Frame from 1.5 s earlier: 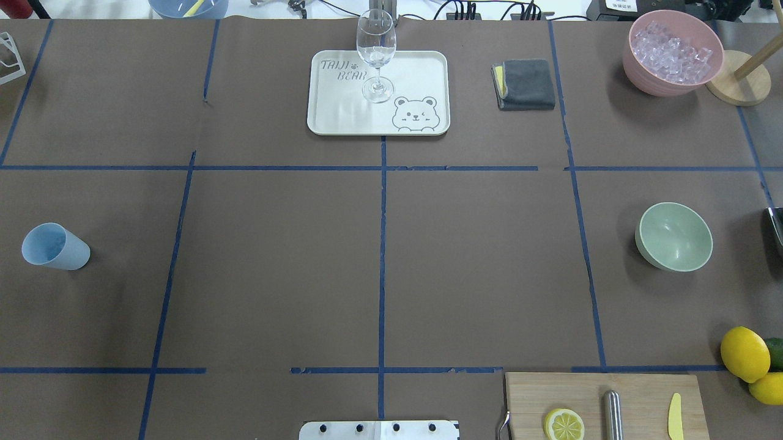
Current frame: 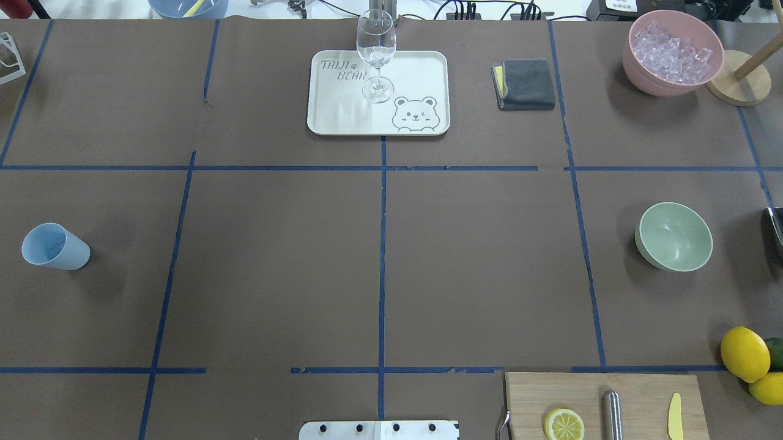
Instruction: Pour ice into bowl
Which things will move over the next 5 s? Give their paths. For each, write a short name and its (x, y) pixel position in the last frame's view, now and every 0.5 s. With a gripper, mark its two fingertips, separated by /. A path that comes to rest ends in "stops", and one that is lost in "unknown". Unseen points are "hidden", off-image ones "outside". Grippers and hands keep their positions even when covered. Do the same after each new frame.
green bowl: (674, 237) (674, 237) (674, 237) (674, 237) (674, 237) (674, 237) (670, 238) (655, 238) (594, 221) (451, 229) (354, 238)
robot's left gripper: outside outside outside/(42, 216) outside/(39, 227) outside/(35, 229) outside/(35, 229) outside/(35, 229) outside/(38, 231) outside/(27, 243) outside/(40, 260) (14, 279)/(66, 279)
robot's right gripper: outside outside outside (704, 198)/(745, 203) (688, 236)/(729, 239) (682, 247)/(719, 249) (694, 249)/(697, 249) (686, 245)/(688, 245) (624, 225)/(625, 225) (476, 241)/(478, 241) (374, 250)/(376, 250)

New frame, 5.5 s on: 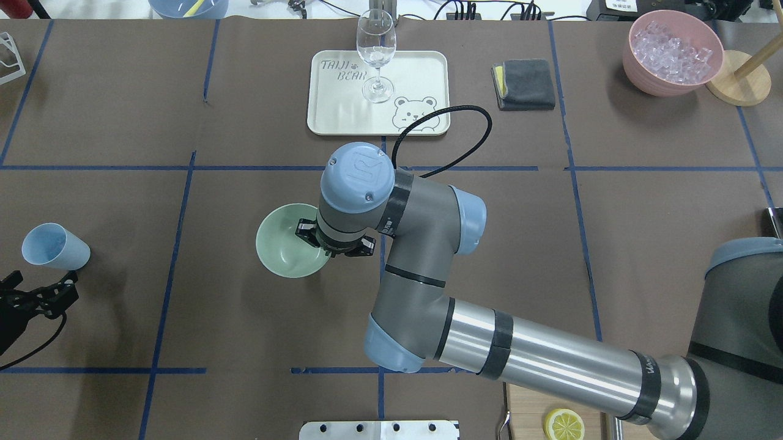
light blue cup: (56, 247) (56, 247) (56, 247) (56, 247) (56, 247) (55, 246) (53, 244) (55, 242) (56, 228) (70, 217) (106, 219)
robot's left gripper: (23, 274)/(74, 274) (27, 271)/(78, 271) (39, 271)/(88, 271) (37, 267)/(86, 266) (34, 256)/(84, 255) (34, 251)/(83, 249) (33, 247)/(82, 244) (44, 245)/(90, 242) (42, 232)/(78, 230) (72, 216)/(108, 219) (106, 219)/(140, 227)
robot's right gripper: (330, 251)/(332, 252) (318, 248)/(320, 249) (307, 241)/(321, 244) (287, 232)/(330, 245) (283, 226)/(330, 240) (320, 208)/(368, 220) (399, 192)/(449, 201) (420, 188)/(469, 195) stops

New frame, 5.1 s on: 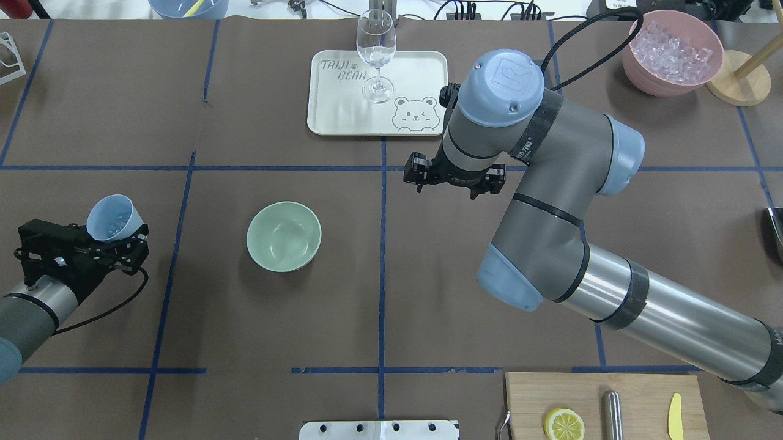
light blue cup: (115, 220) (147, 207) (176, 194) (176, 176) (190, 184) (194, 186) (200, 188) (206, 190) stops
clear ice cubes: (120, 226) (152, 214) (182, 201) (182, 183) (193, 187) (193, 188) (200, 192) (214, 197) (231, 201) (259, 218) (288, 236)
robot's left gripper: (111, 218)/(145, 226) (133, 205)/(168, 214) (173, 196)/(207, 201) (166, 174)/(201, 173) (179, 179)/(218, 183) (173, 173)/(213, 185) (174, 168)/(205, 185) (195, 168)/(213, 187) (199, 166)/(207, 185) (203, 167)/(204, 186) (205, 168)/(203, 186)

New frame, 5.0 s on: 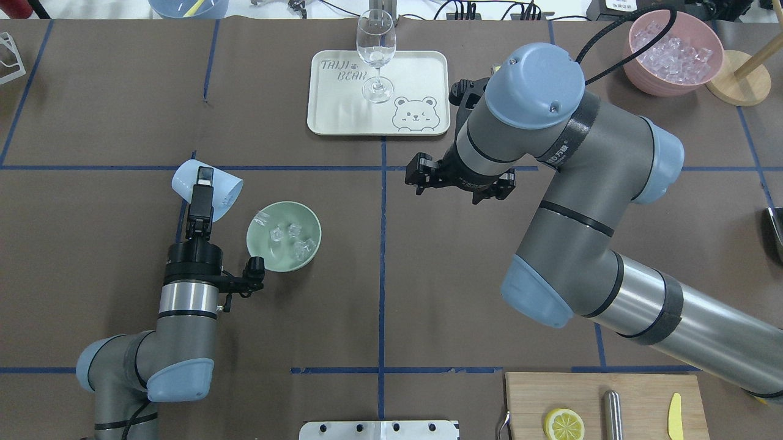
light blue cup: (208, 188) (212, 190) (215, 192) (217, 190) (226, 193) (236, 198) (227, 207) (175, 216) (106, 217) (68, 215) (47, 215)
robot's left gripper: (205, 168)/(203, 186) (211, 170)/(207, 187) (213, 171)/(209, 188) (211, 167)/(211, 186) (226, 172)/(224, 192) (232, 173)/(235, 196) (215, 182)/(233, 207) (163, 197)/(195, 220) (99, 200)/(137, 221) (49, 202)/(88, 219) (42, 209)/(79, 219)

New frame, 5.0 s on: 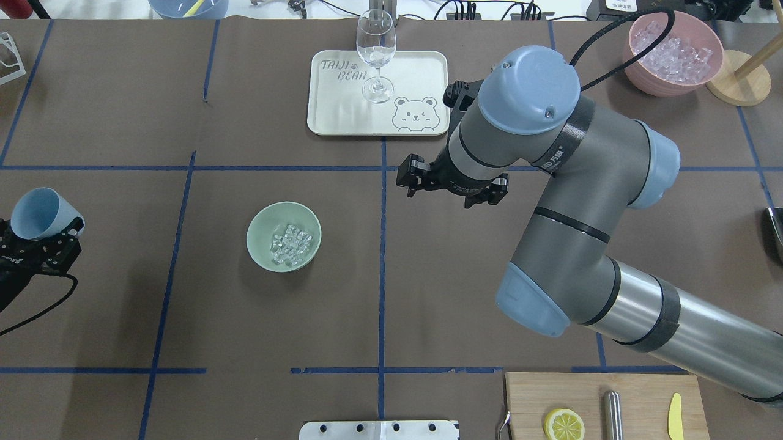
light blue cup: (47, 215) (54, 210) (66, 209) (70, 215) (73, 221) (75, 227) stops
robot's left gripper: (42, 209)/(80, 220) (47, 204)/(84, 209) (60, 205)/(95, 209) (64, 209)/(99, 213) (67, 217)/(101, 222) (63, 222)/(106, 229) (64, 224)/(110, 232) (51, 224)/(98, 232) (42, 224)/(89, 232) (42, 218)/(89, 227) (35, 203)/(82, 214)
robot's right gripper: (412, 192)/(464, 202) (401, 202)/(453, 213) (394, 202)/(446, 214) (393, 203)/(445, 215) (392, 203)/(444, 215) (391, 203)/(444, 215) (389, 203)/(442, 215) (382, 209)/(434, 221) (360, 217)/(412, 228) (319, 212)/(366, 223) (299, 225)/(345, 235)

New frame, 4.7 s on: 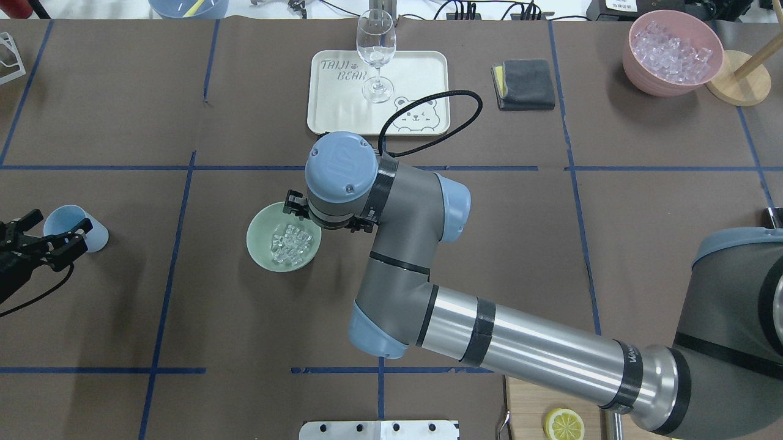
green bowl: (284, 237) (284, 237) (284, 237) (285, 236) (282, 229) (320, 211) (405, 192) (503, 193) (591, 211) (653, 223) (677, 227)
clear ice cubes: (290, 244) (290, 244) (290, 245) (291, 244) (288, 239) (324, 222) (405, 204) (498, 204) (581, 220) (640, 231) (663, 236)
robot's left gripper: (42, 213)/(89, 222) (28, 195)/(77, 208) (31, 176)/(81, 192) (18, 145)/(65, 167) outside/(15, 141) outside outside outside outside outside outside
robot's right gripper: (306, 215)/(352, 226) (298, 231)/(343, 240) (302, 238)/(339, 245) (319, 243)/(321, 244) (309, 239)/(311, 239) (350, 220)/(353, 220) (443, 194)/(445, 195) (537, 189)/(539, 189) (629, 203)/(631, 203) (683, 224)/(685, 224) (703, 227)/(705, 227)

